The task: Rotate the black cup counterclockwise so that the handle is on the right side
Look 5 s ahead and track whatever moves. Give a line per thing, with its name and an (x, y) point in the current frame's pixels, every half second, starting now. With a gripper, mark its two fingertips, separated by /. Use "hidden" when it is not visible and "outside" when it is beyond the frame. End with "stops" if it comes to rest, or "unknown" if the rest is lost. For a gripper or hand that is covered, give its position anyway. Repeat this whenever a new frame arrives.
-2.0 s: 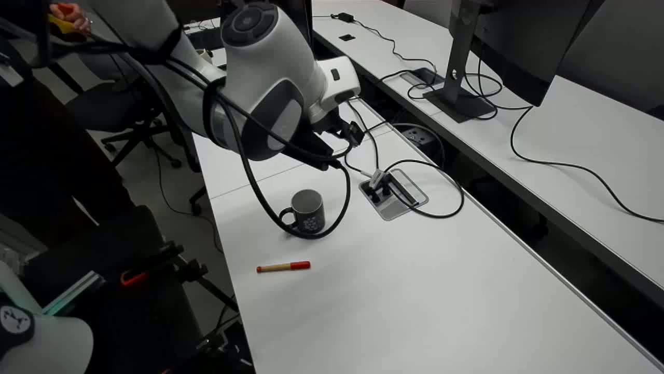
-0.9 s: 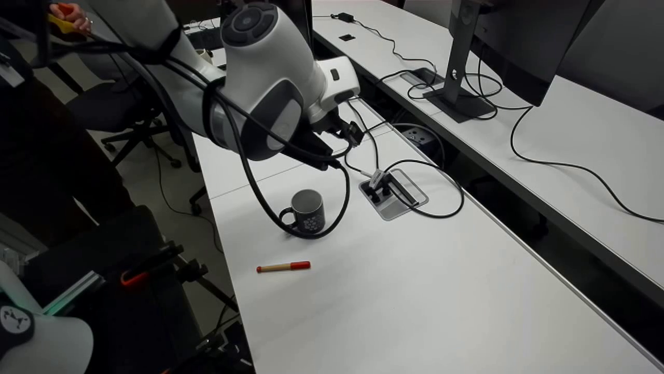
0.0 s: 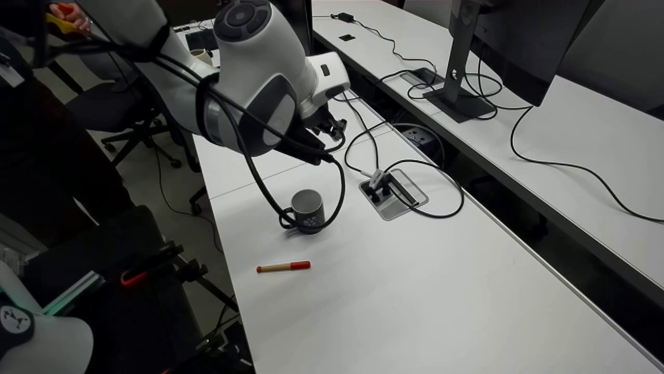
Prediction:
gripper: (337, 138)/(319, 132) (311, 144)/(311, 144) (305, 162)/(304, 162) (324, 172)/(324, 172) (318, 180)/(318, 180) (302, 185)/(302, 185) (304, 187)/(304, 187) (284, 186)/(284, 186) (266, 189)/(266, 188) (265, 194)/(265, 194) (273, 199)/(273, 198)

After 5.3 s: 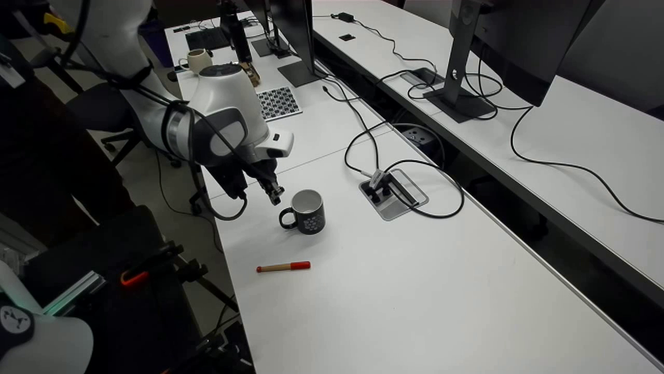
black mug: (306, 212) (307, 213) (309, 213) (309, 214) (310, 216) (313, 217) (315, 219) (316, 220) stops
gripper: (277, 202)/(277, 202) (287, 207)/(286, 207) (291, 211)/(291, 210) (291, 214)/(291, 214) (292, 219)/(292, 218) (296, 223)/(296, 223) (299, 226)/(299, 226) (299, 230)/(299, 230) (305, 235)/(305, 234) (309, 237)/(309, 236) (311, 239)/(311, 238)

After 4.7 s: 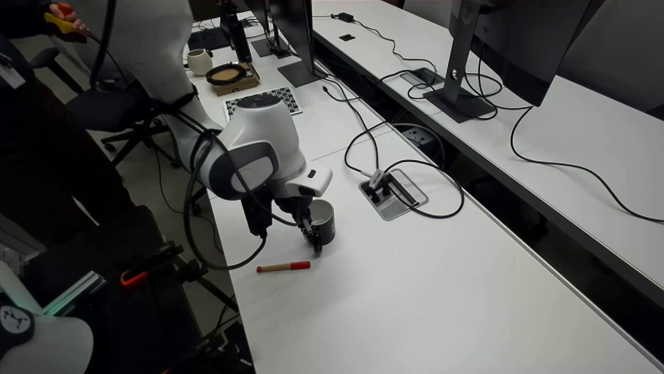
gripper: (310, 238)/(310, 237) (311, 239)/(311, 239) (314, 241)/(313, 241) (319, 244)/(319, 244) (323, 240)/(323, 240) stops

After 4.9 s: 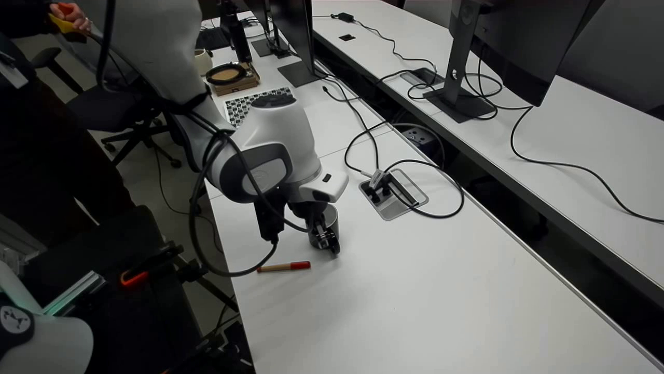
gripper: (324, 245)/(324, 245) (327, 244)/(326, 243) (330, 240)/(330, 240) (333, 238)/(333, 238) (332, 244)/(332, 244) (338, 249)/(337, 249) (347, 256)/(347, 256) stops

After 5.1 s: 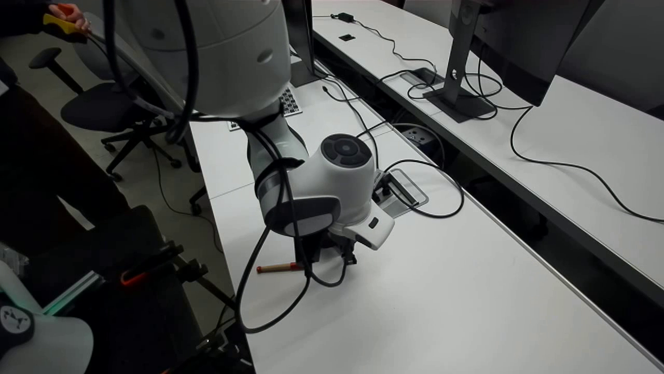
gripper: (346, 255)/(346, 255) (343, 256)/(342, 255) (341, 249)/(341, 248) (340, 247)/(340, 246) (338, 243)/(338, 243) (341, 237)/(341, 237) (342, 231)/(342, 231) (345, 227)/(345, 227) (347, 220)/(347, 220) (358, 225)/(358, 225) (357, 230)/(356, 230)

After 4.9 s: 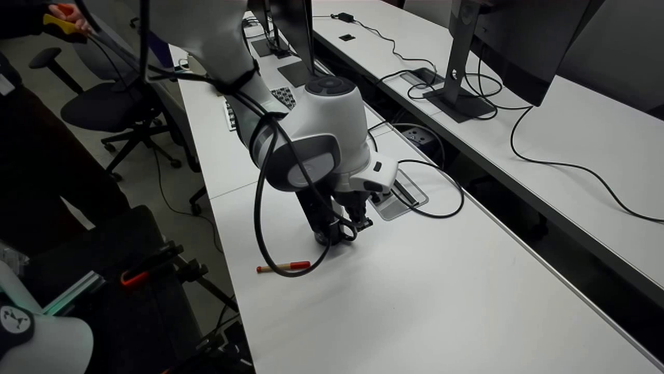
gripper: (359, 229)/(359, 229) (349, 232)/(349, 232) (344, 232)/(344, 232) (341, 233)/(341, 233) (341, 232)/(341, 232) (342, 230)/(342, 230) (344, 227)/(344, 227) (344, 225)/(344, 224) (346, 218)/(345, 218) (347, 218)/(347, 218) (351, 226)/(351, 226)

